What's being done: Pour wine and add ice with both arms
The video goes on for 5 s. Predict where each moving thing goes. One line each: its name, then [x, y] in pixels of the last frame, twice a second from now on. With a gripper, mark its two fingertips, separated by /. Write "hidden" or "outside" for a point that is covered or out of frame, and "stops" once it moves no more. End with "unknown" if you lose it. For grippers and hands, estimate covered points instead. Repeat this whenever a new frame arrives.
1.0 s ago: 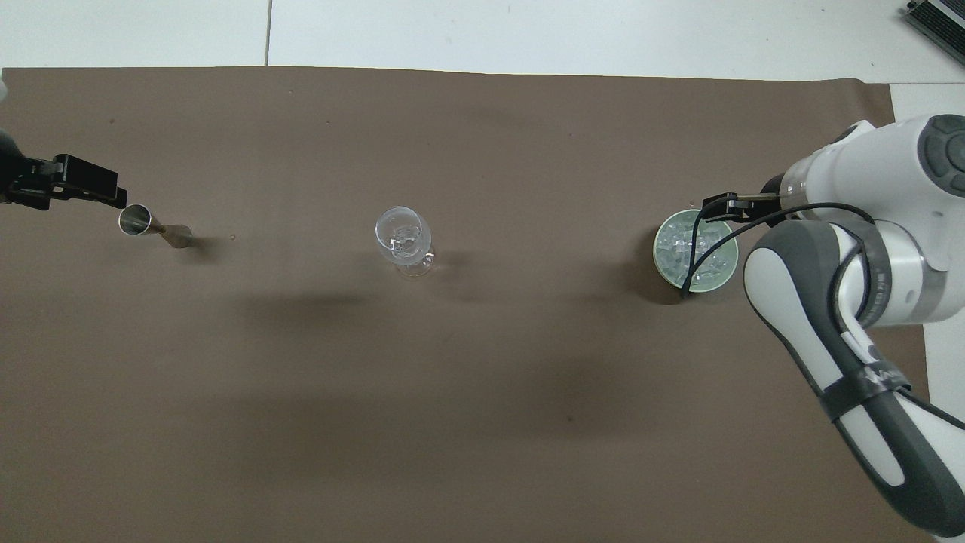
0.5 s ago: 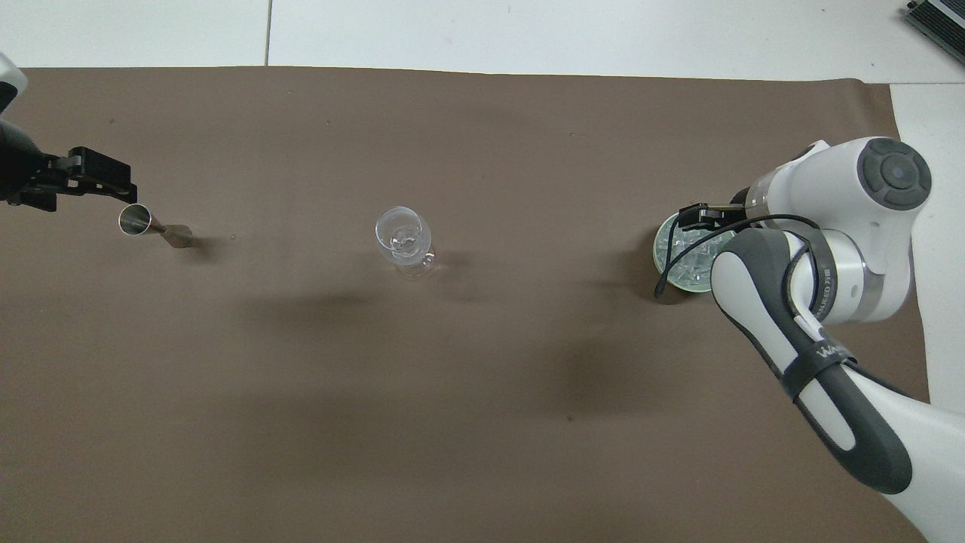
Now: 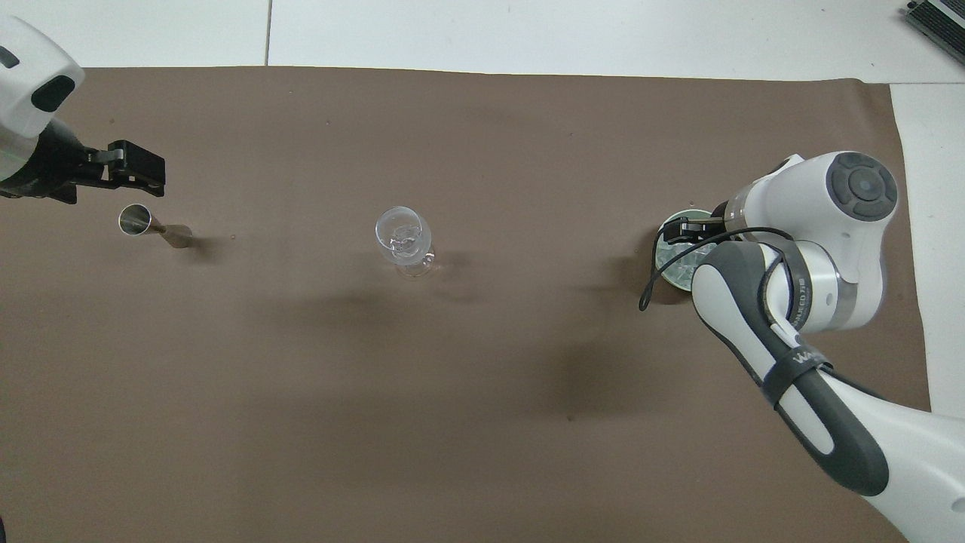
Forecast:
robot's right gripper: [717, 240]/[670, 238] [708, 245]/[673, 243] [707, 246]/[676, 245] [707, 249]/[677, 248] [698, 249]/[686, 248] [700, 234]/[687, 233] [673, 215]/[658, 212] [580, 212]/[565, 206] [493, 213]/[478, 204] [423, 221]/[409, 212] [406, 230]/[392, 222]

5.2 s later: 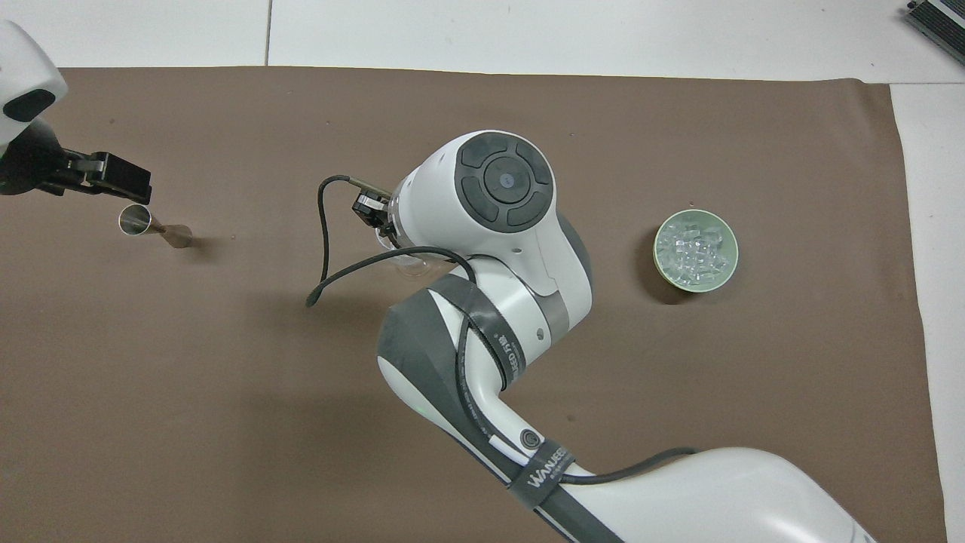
robot's left gripper: [139, 194]/[58, 187] [136, 192]/[54, 186] [135, 192]/[54, 186] [132, 192]/[51, 186] [121, 192]/[39, 187] [118, 191]/[36, 186] [119, 191]/[37, 186] [120, 191]/[38, 186] [119, 191]/[37, 186] stops
robot's right gripper: [400, 238]/[386, 230] [399, 236]/[385, 228] [399, 236]/[385, 228] [399, 235]/[385, 228] [402, 237]/[381, 226] [406, 235]/[377, 219] [502, 218]/[439, 183] [655, 223]/[582, 193] [756, 233]/[675, 218] [851, 245]/[770, 240] [870, 267]/[790, 263]

